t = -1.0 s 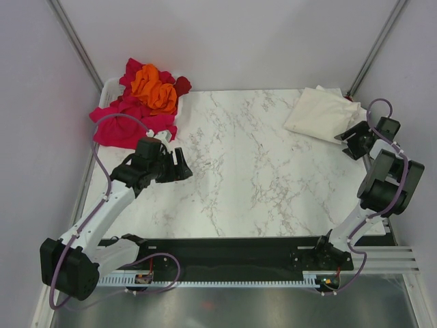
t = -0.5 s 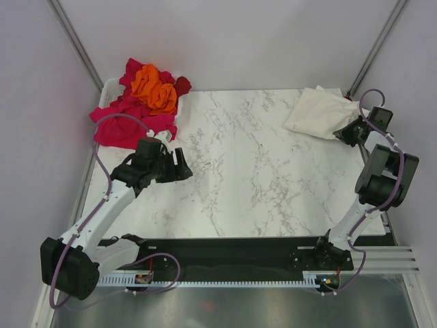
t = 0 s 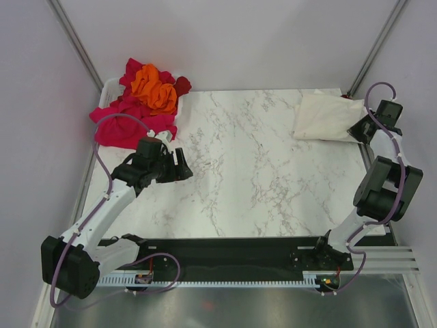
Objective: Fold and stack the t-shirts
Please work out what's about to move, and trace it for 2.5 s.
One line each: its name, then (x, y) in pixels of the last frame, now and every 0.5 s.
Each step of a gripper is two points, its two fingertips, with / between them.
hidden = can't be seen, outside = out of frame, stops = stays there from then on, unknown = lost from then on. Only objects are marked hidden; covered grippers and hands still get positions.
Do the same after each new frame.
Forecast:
robot's left gripper: (176, 176)/(191, 173) (176, 176)/(192, 174) (172, 175)/(191, 173) (158, 156)/(179, 159) (140, 155)/(163, 155) (161, 146)/(182, 155)
robot's right gripper: (350, 132)/(351, 132) (354, 145)/(365, 159) (295, 118)/(314, 126) (261, 157)/(283, 157) (297, 156)/(319, 167) (299, 155)/(323, 165)

